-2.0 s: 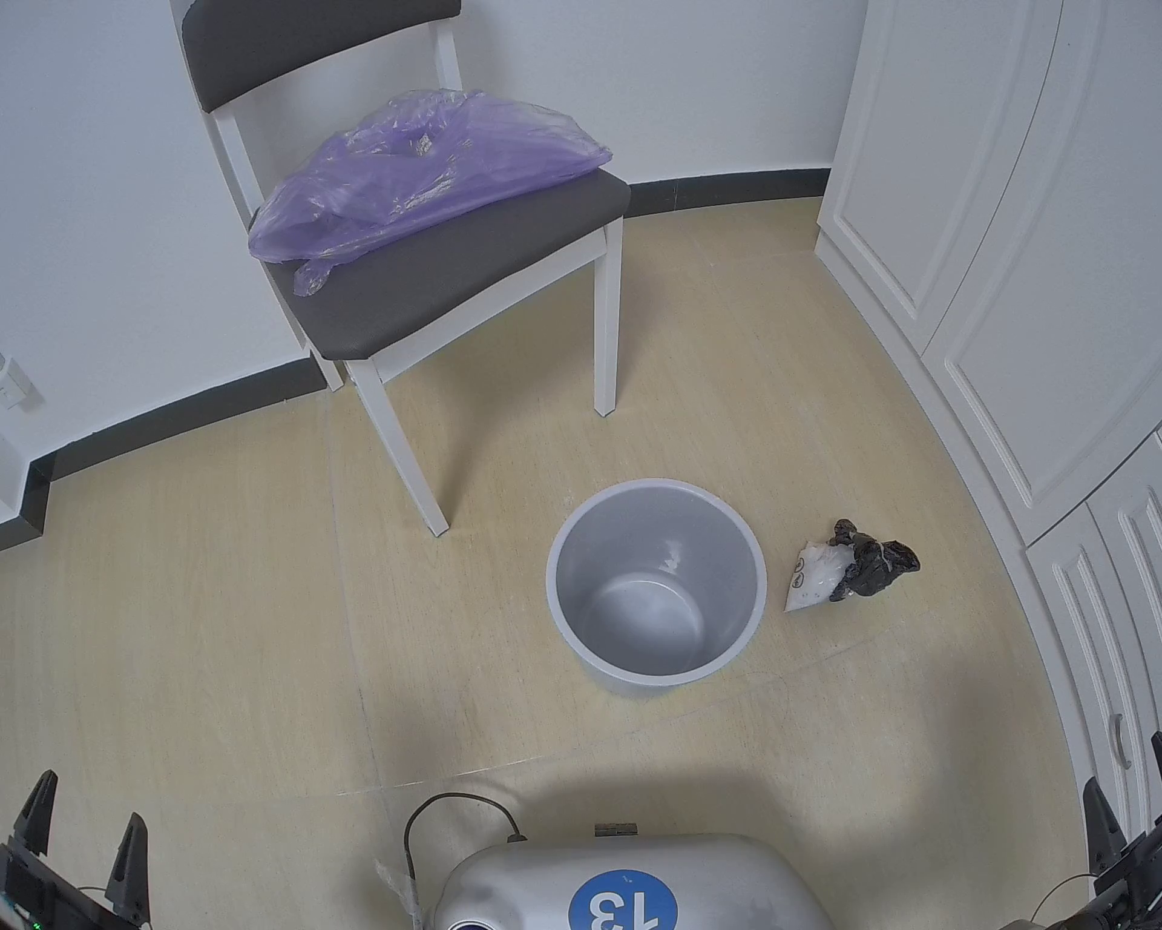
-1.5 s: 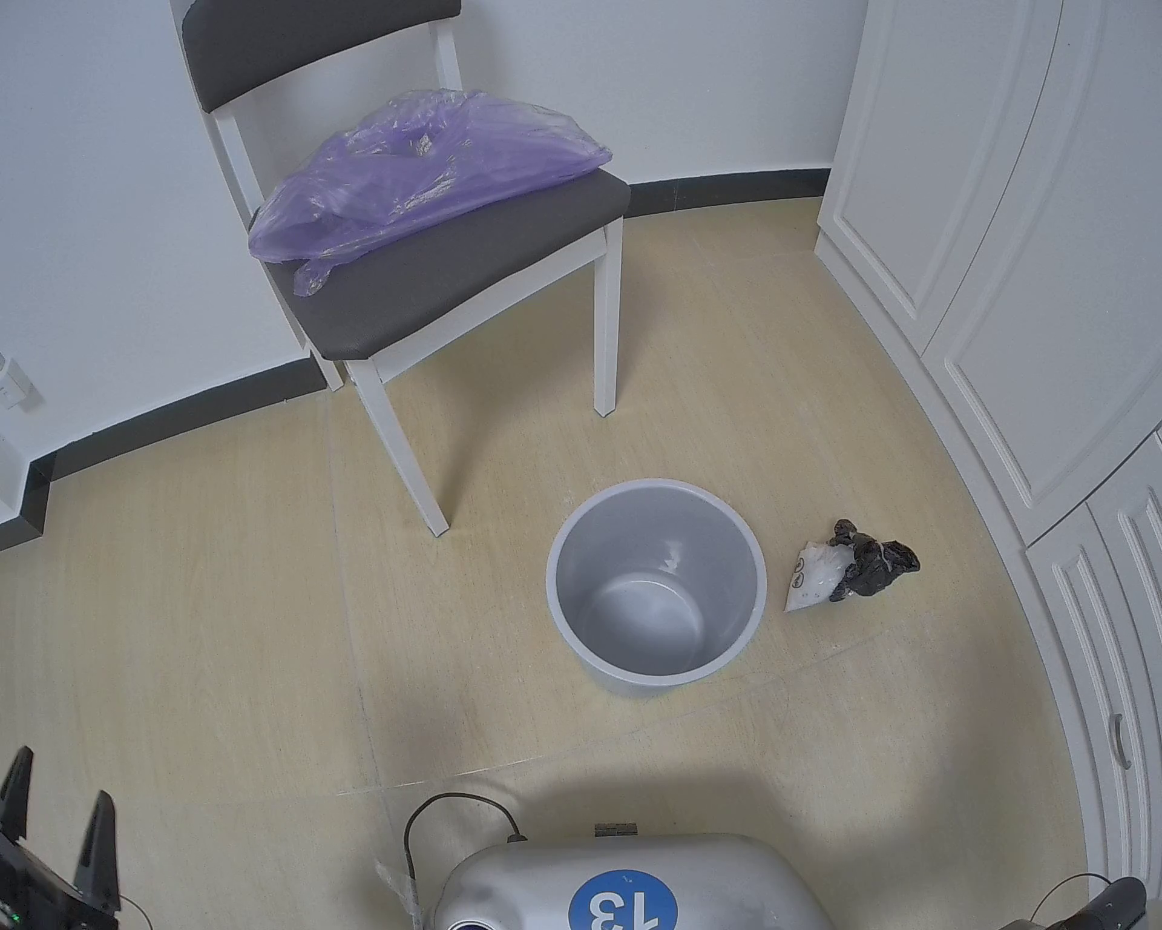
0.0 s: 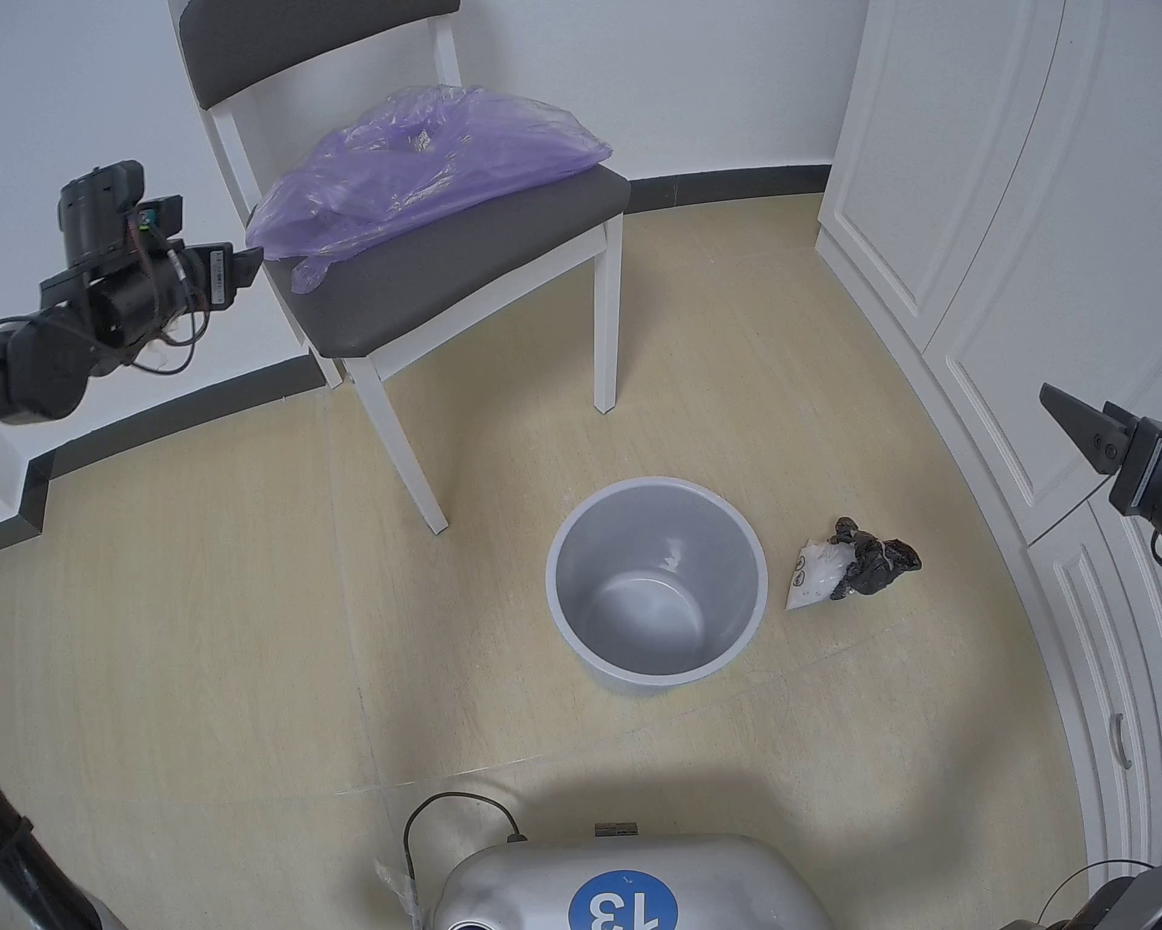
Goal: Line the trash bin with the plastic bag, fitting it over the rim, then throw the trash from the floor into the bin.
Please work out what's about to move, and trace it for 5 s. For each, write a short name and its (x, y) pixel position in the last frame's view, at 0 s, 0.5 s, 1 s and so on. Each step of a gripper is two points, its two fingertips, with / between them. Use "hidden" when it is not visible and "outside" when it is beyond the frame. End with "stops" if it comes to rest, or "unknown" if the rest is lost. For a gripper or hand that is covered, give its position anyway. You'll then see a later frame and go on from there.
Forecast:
purple plastic bag: (421, 174) (420, 174) (419, 173) (418, 173) (418, 174) (383, 189) (376, 240) (490, 309) (514, 309) (539, 309) (541, 300)
robot's left gripper: (164, 245)/(250, 240) (199, 254)/(276, 246) (201, 248)/(262, 226) (223, 216)/(227, 214) (239, 180)/(243, 179) (289, 130)/(294, 130) (285, 8)/(289, 8) outside outside outside outside
robot's right gripper: (1043, 405)/(1101, 423) (1022, 403)/(1081, 424) (1018, 415)/(1077, 432) (1017, 419)/(1076, 435) (1011, 427)/(1069, 437) (981, 470)/(1042, 467) (952, 531)/(1020, 506) (937, 532)/(1007, 511) (918, 570)/(989, 536) (860, 743)/(932, 654) (824, 737)/(898, 661)

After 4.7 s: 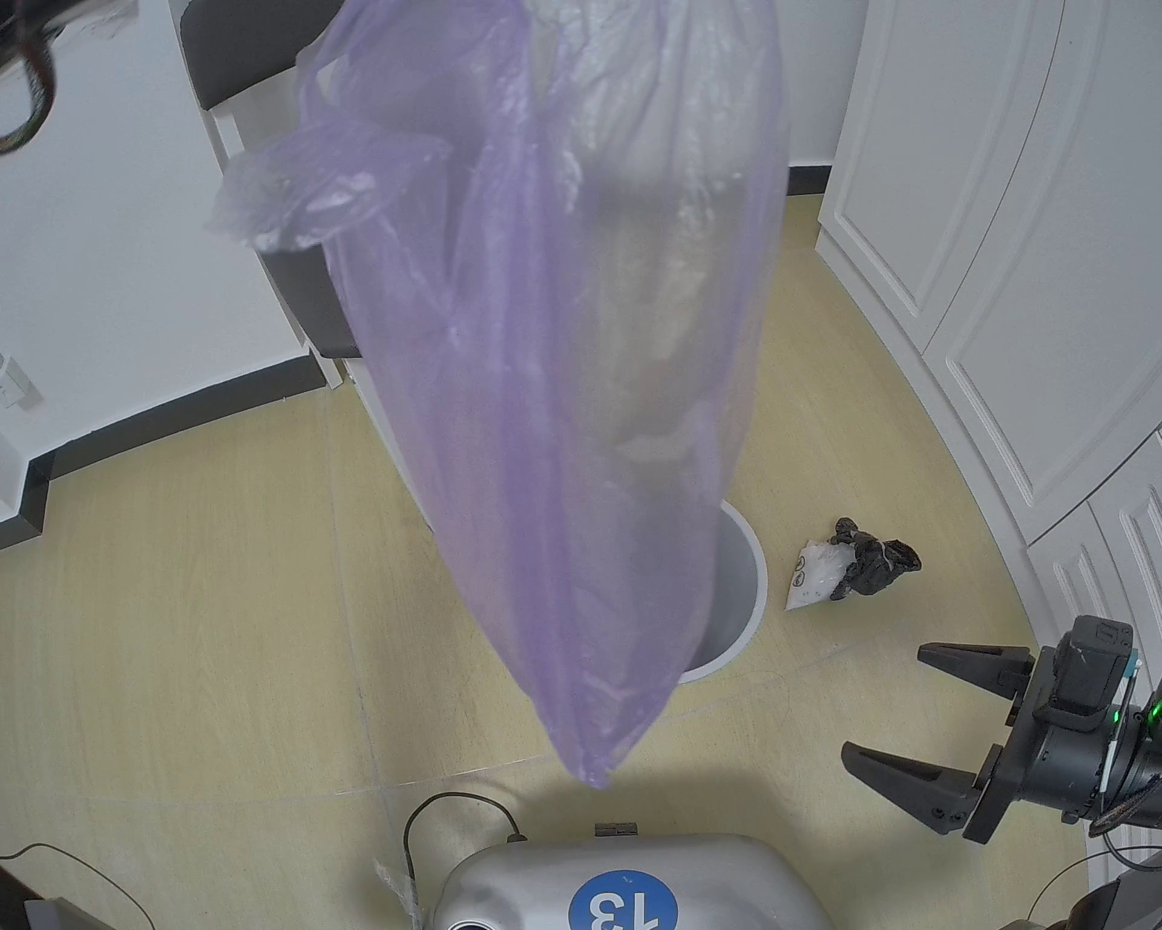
purple plastic bag: (548, 309) (536, 295) (524, 280) (523, 272) (570, 286) (570, 282) (546, 275) (509, 274) (490, 273) (488, 265) (529, 244)
robot's right gripper: (847, 759)/(919, 668) (798, 743)/(876, 670) (730, 697)/(829, 641) (637, 681)/(756, 639) (510, 699)/(645, 663) (545, 640)/(670, 623) (581, 659)/(704, 632) (526, 629)/(653, 609) (473, 656)/(599, 632) (423, 608)/(551, 593) (432, 571)/(557, 564)

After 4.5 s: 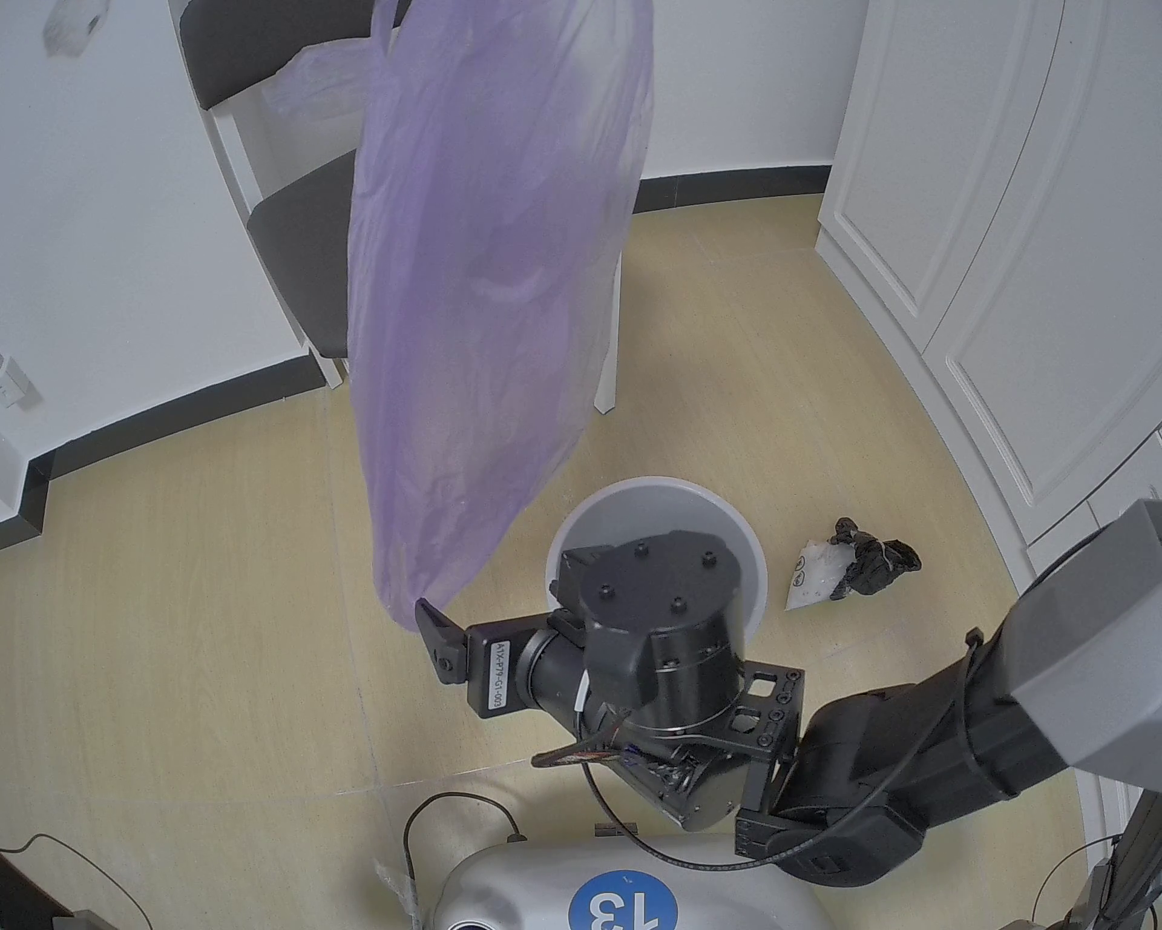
purple plastic bag: (488, 265) (529, 244) (569, 223) (586, 219) (568, 239) (587, 242) (626, 251) (647, 337) (660, 448) (675, 498) (681, 538)
robot's left gripper: outside outside outside outside outside outside outside (349, 139)/(356, 142) (346, 375)/(352, 379) (333, 495)/(339, 499) (331, 507)/(336, 511)
robot's right gripper: (423, 608)/(551, 593) (432, 571)/(557, 564) (584, 512)/(697, 523) (587, 492)/(700, 508) (564, 523)/(671, 537) (616, 535)/(644, 538) (746, 520)/(751, 520) (898, 565)/(903, 565) (946, 561)/(951, 560) (992, 540)/(997, 538) (1014, 551)/(1019, 549)

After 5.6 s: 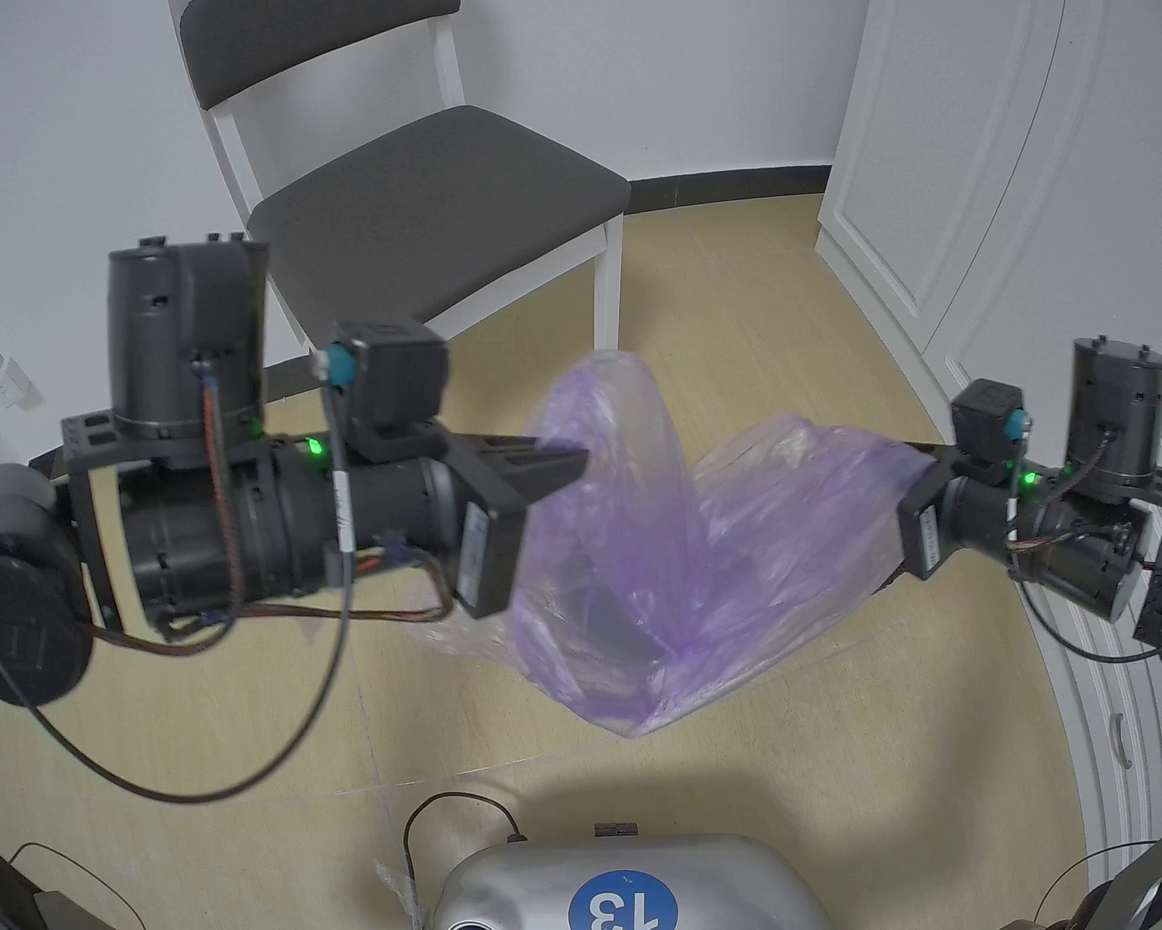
purple plastic bag: (695, 554) (686, 589) (691, 585) (688, 588) (674, 599) (668, 606) (662, 613) (654, 605) (650, 623) stops
robot's left gripper: (588, 458)/(595, 463) (684, 487)/(690, 491) (678, 483)/(683, 485) (661, 499)/(666, 500) (586, 515)/(590, 516) (491, 544)/(495, 545) (483, 562)/(487, 563) (487, 541)/(491, 542) (485, 561)/(489, 562) (488, 561)/(492, 562) (495, 564)/(498, 565)
robot's right gripper: (855, 469)/(860, 465) (789, 486)/(794, 482) (787, 492)/(791, 489) (766, 517)/(771, 514) (801, 541)/(804, 539) (844, 559)/(847, 556) (836, 599)/(840, 596) (819, 611)/(822, 609) (809, 641)/(813, 639) (793, 671)/(865, 625) (784, 621)/(863, 562)

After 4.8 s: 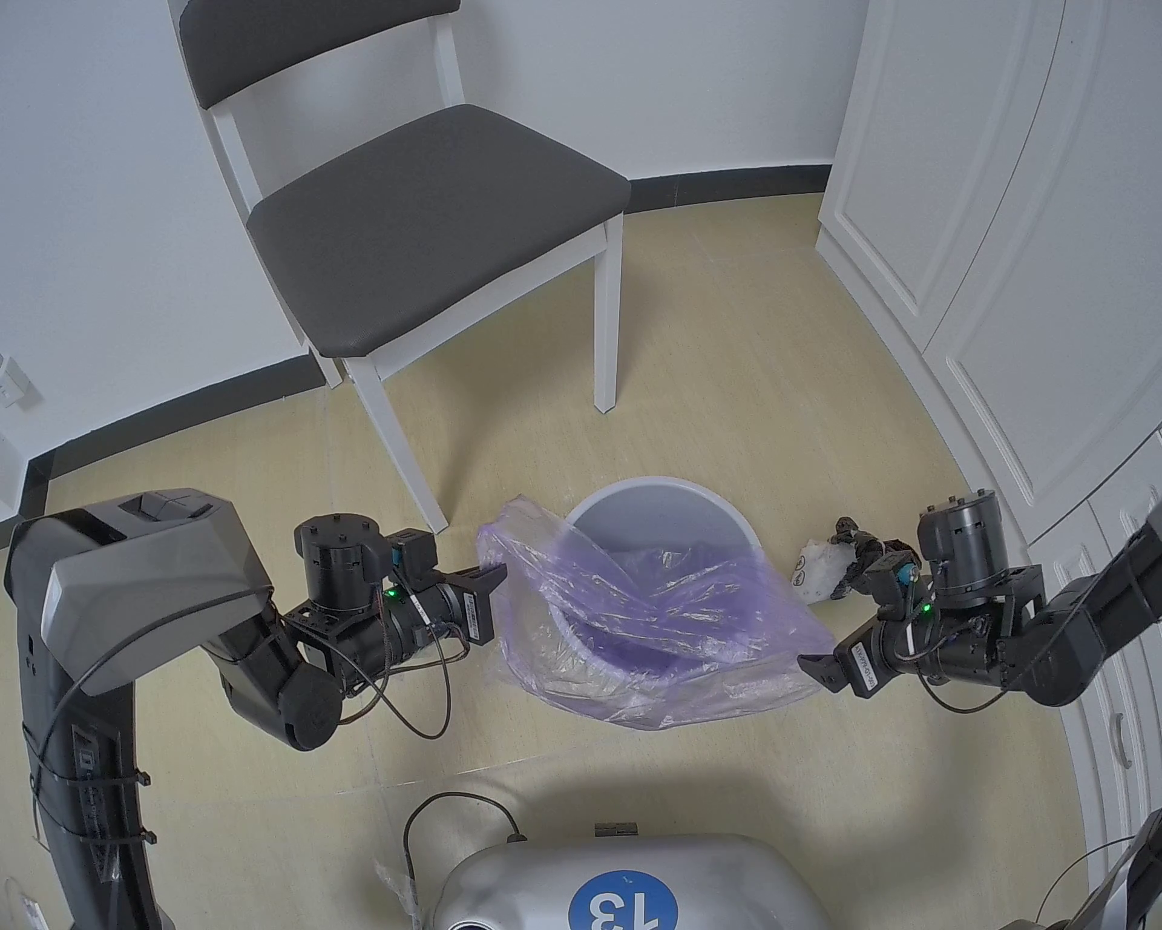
purple plastic bag: (650, 625) (652, 625) (654, 627) (653, 628) (650, 627) (649, 627) (648, 627) (647, 624) (645, 620) (649, 607) (656, 583)
robot's left gripper: (493, 563)/(497, 564) (495, 566)/(499, 567) (497, 571)/(501, 572) (493, 577)/(513, 583) (465, 560)/(539, 582) (463, 560)/(538, 583) (465, 559)/(539, 582) (464, 559)/(539, 582) (461, 556)/(536, 579) (454, 540)/(529, 562) (434, 520)/(509, 539)
robot's right gripper: (803, 659)/(879, 603) (722, 582)/(805, 515) (660, 595)/(743, 524) (658, 604)/(740, 534) (647, 618)/(727, 546) (642, 661)/(715, 587) (634, 672)/(703, 600) (643, 662)/(687, 617) (672, 614)/(676, 610) (690, 518)/(694, 515) (704, 474)/(708, 472)

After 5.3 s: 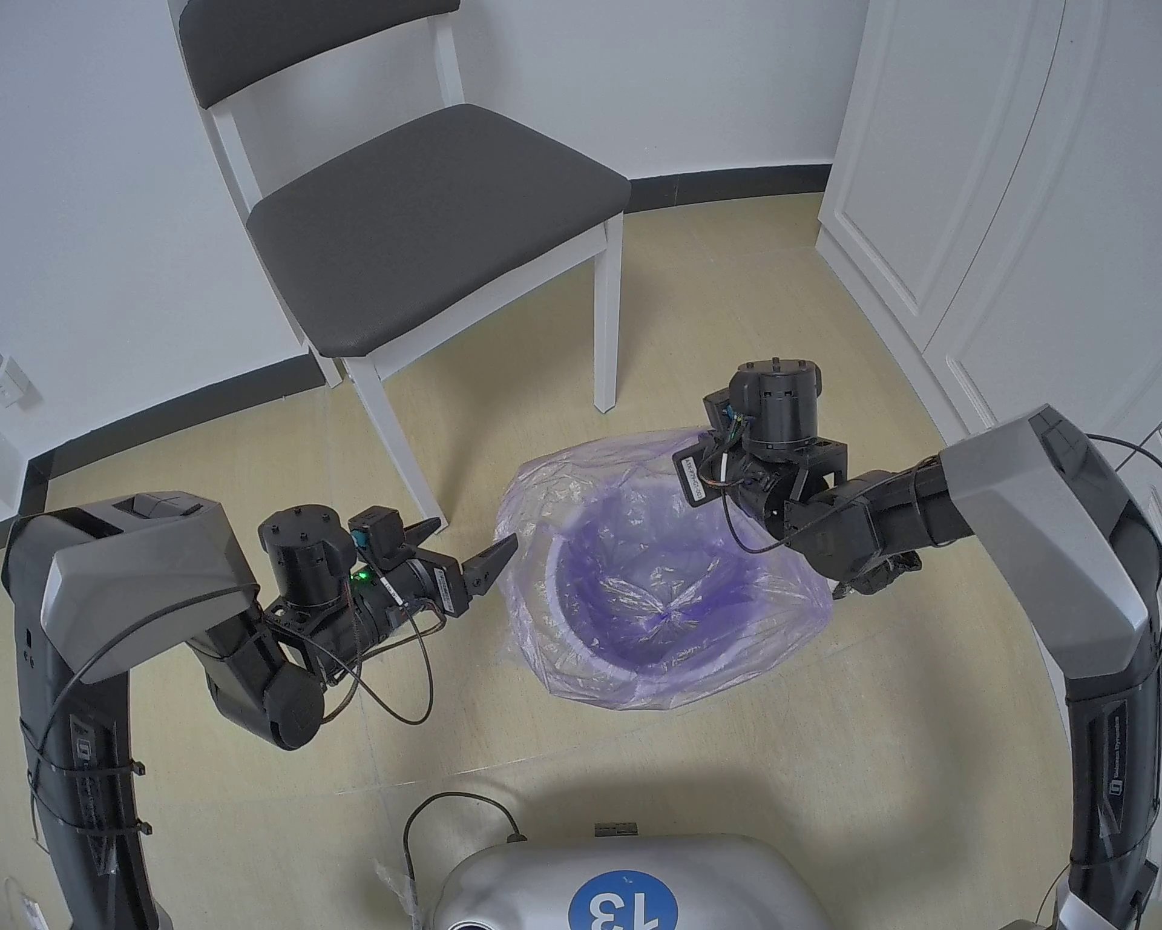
robot's left gripper: (430, 514)/(505, 533) (422, 507)/(497, 525) (422, 507)/(497, 524) (420, 501)/(495, 518) (453, 507)/(533, 527) (470, 476)/(551, 513) (486, 468)/(563, 504) (472, 449)/(546, 479) (469, 466)/(540, 494) (463, 478)/(533, 504) (442, 491)/(517, 520)
robot's right gripper: (705, 440)/(709, 439) (708, 425)/(712, 424) (709, 436)/(713, 434) (668, 437)/(745, 417) (692, 444)/(776, 426) (718, 494)/(801, 468) (746, 499)/(827, 475) (749, 489)/(827, 468) (753, 498)/(827, 480) (756, 500)/(828, 485) (775, 509)/(851, 489)

